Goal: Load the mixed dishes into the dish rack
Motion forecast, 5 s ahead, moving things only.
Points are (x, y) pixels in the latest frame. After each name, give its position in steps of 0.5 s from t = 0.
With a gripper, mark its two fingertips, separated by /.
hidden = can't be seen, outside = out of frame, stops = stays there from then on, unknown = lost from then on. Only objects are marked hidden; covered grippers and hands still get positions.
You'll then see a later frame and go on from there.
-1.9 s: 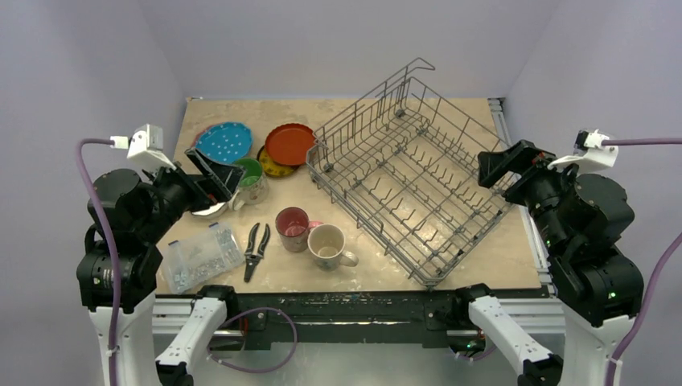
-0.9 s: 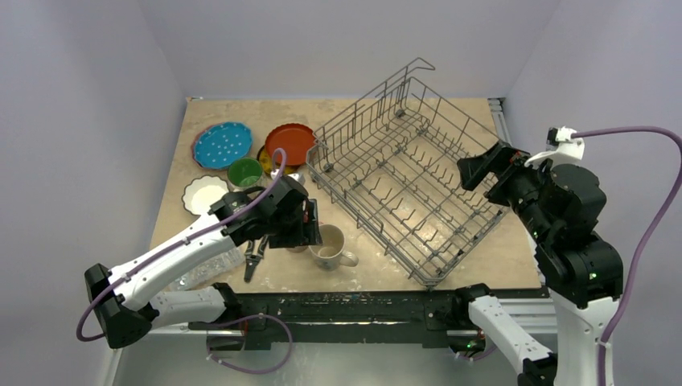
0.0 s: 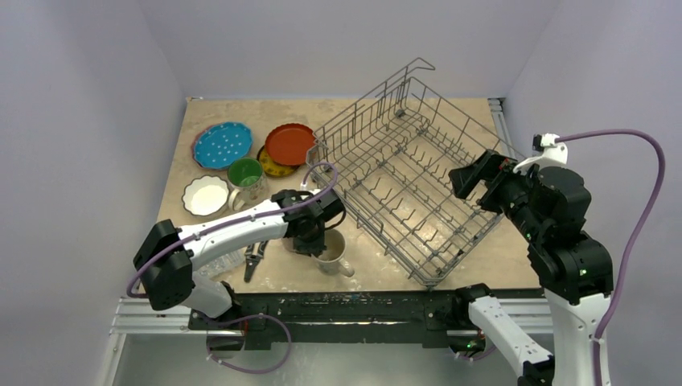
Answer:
tall cream patterned mug: (331, 251) (316, 246) (319, 202) (335, 149) (345, 128) (345, 120) (354, 122) (375, 138) (371, 157) (367, 173) (361, 181)
robot's left gripper: (313, 255)/(315, 255) (297, 254)/(300, 254) (298, 215)/(301, 215) (323, 151)/(326, 151) (333, 135)/(335, 135) (330, 121)/(332, 121) (309, 139)/(331, 135) (277, 176)/(308, 170) (274, 193)/(306, 186) (281, 196)/(312, 188) (279, 201)/(311, 194)
robot's right gripper: (451, 171)/(483, 180) (435, 174)/(465, 180) (393, 177)/(409, 180) (361, 165)/(363, 179) (351, 141)/(345, 158) (348, 147)/(347, 149) (352, 144)/(351, 147) (376, 164)/(378, 165) (370, 181)/(373, 181) (370, 193)/(373, 192) (366, 203)/(369, 201)

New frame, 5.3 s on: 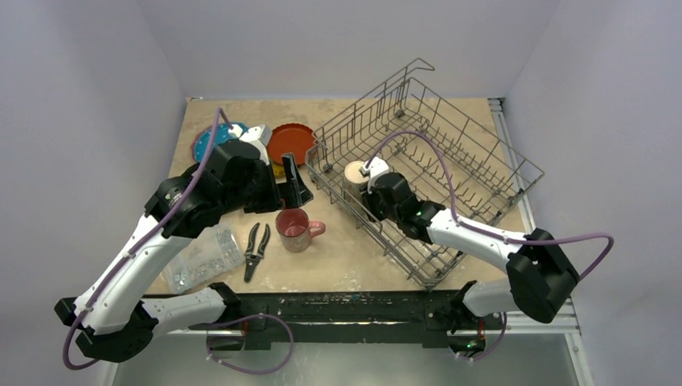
tall cream patterned mug: (357, 187) (353, 193) (350, 195) stops
pink patterned mug: (296, 229) (296, 229) (296, 229) (296, 229) (296, 229) (296, 229) (295, 228) (279, 212) (262, 177) (271, 156) (278, 151)
robot's left gripper: (278, 201)/(311, 196) (276, 198)/(310, 195) (268, 211)/(302, 208) (263, 225)/(292, 220) (268, 234)/(291, 231) (272, 231)/(287, 231) (278, 231)/(280, 231) (263, 219)/(265, 218) (243, 177)/(245, 177) (251, 156)/(254, 156) (261, 152)/(263, 152)
robot's right gripper: (362, 203)/(365, 202) (355, 205)/(374, 197) (366, 204)/(379, 201) (367, 202)/(370, 201) (355, 201)/(358, 200) (378, 192)/(388, 191) (390, 203)/(407, 202) (381, 205)/(398, 205) (335, 179)/(352, 183) (284, 159)/(293, 182) (281, 173)/(282, 182)

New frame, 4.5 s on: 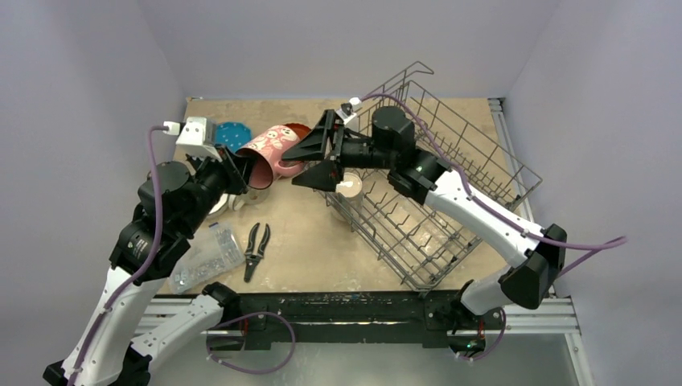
pink patterned mug: (272, 155) (278, 151) (285, 148) (347, 151) (387, 170) (380, 192) (377, 202) (378, 207) (381, 217) (379, 224) (374, 220)
robot's left gripper: (252, 155)/(254, 155) (261, 152)/(263, 153) (257, 146)/(269, 149) (230, 177)/(263, 174) (246, 190)/(276, 185) (255, 195)/(285, 190) (255, 199)/(284, 193) (260, 201)/(288, 193) (267, 202)/(294, 193) (270, 204)/(296, 193) (261, 213)/(287, 200)
robot's right gripper: (283, 160)/(291, 182) (281, 172)/(282, 182) (283, 173)/(283, 176) (352, 161)/(353, 163) (385, 197)/(388, 198) (380, 213)/(383, 213) (380, 221)/(383, 220) (382, 229)/(385, 228) (374, 234)/(392, 230) (370, 236)/(387, 231) (374, 237)/(377, 237)

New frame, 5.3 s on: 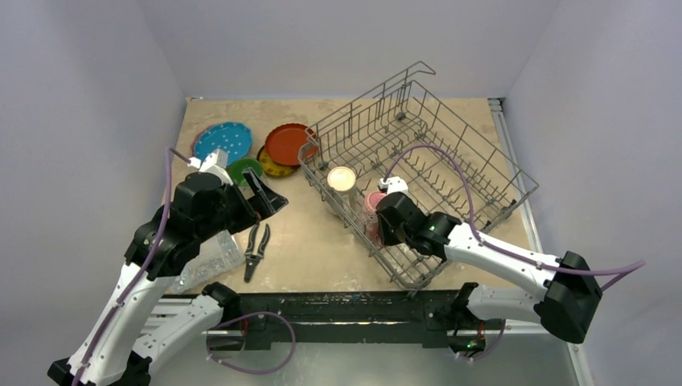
pink patterned mug: (377, 216) (369, 208) (363, 210) (366, 220) stops
floral mug with green interior: (248, 182) (248, 182) (248, 182) (248, 182) (248, 182) (248, 182) (248, 182) (248, 182) (249, 181) (248, 174) (256, 164)
robot's left gripper: (261, 214)/(286, 200) (268, 218)/(293, 204) (267, 221)/(292, 208) (268, 224)/(293, 211) (270, 227)/(294, 214) (269, 230)/(293, 217) (265, 214)/(294, 204) (224, 161)/(252, 148) (221, 172)/(241, 169) (238, 177)/(238, 177) (227, 168)/(227, 168)
robot's right gripper: (379, 231)/(382, 230) (375, 220)/(378, 219) (360, 222)/(378, 218) (372, 220)/(385, 219) (366, 226)/(387, 225) (357, 227)/(382, 231) (357, 223)/(370, 229) (365, 195)/(392, 198) (387, 176)/(418, 177) (390, 173)/(421, 174) (387, 179)/(417, 179)

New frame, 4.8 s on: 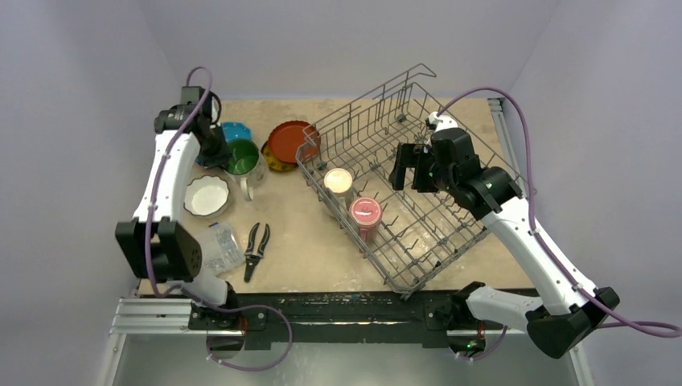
floral mug with green interior: (245, 165) (280, 161) (364, 141) (393, 148) (400, 160) (410, 213) (399, 225) (395, 222) (393, 235) (391, 239) (390, 244)
robot's left gripper: (227, 169)/(228, 169) (264, 171)/(264, 170) (350, 149)/(350, 149) (378, 156)/(378, 156) (345, 184)/(355, 168) (316, 200)/(332, 185) (326, 210)/(343, 194) (326, 210)/(344, 195) (326, 212)/(344, 196) (322, 216)/(340, 201) (319, 220)/(336, 205)
robot's right gripper: (390, 177)/(421, 177) (373, 187)/(399, 186) (374, 205)/(381, 195) (383, 183)/(383, 183) (399, 185)/(401, 186) (414, 238)/(417, 238) (403, 248)/(406, 248) (401, 245)/(404, 245) (400, 257)/(403, 257) (397, 258)/(400, 257) (387, 266)/(401, 264)

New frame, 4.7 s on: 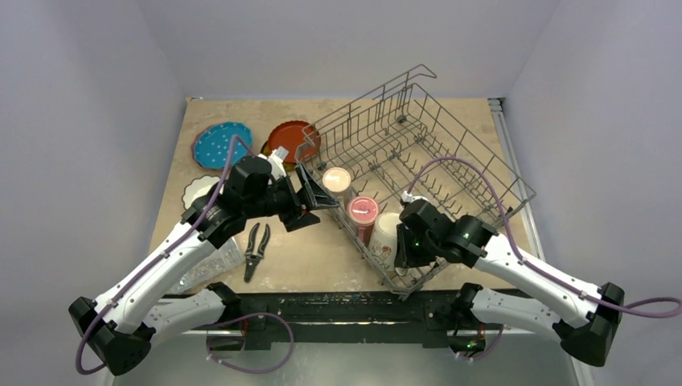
white scalloped bowl: (206, 196) (206, 196) (206, 196) (206, 196) (206, 196) (206, 196) (206, 196) (212, 196) (217, 187) (253, 164) (322, 150)
robot's left gripper: (320, 219)/(338, 204) (318, 220)/(335, 205) (303, 214)/(324, 201) (264, 204)/(288, 188) (235, 193)/(262, 182) (205, 191)/(230, 179) (181, 214)/(202, 200) (194, 210)/(195, 210) (190, 207)/(190, 207) (232, 182)/(232, 181) (306, 156)/(306, 155)
robot's right gripper: (396, 262)/(399, 262) (382, 266)/(404, 262) (390, 268)/(399, 267) (381, 239)/(409, 236) (375, 206)/(409, 199) (382, 180)/(416, 177) (382, 176)/(415, 174) (381, 174)/(414, 170) (381, 180)/(413, 176) (372, 183)/(400, 180) (366, 180)/(383, 173)

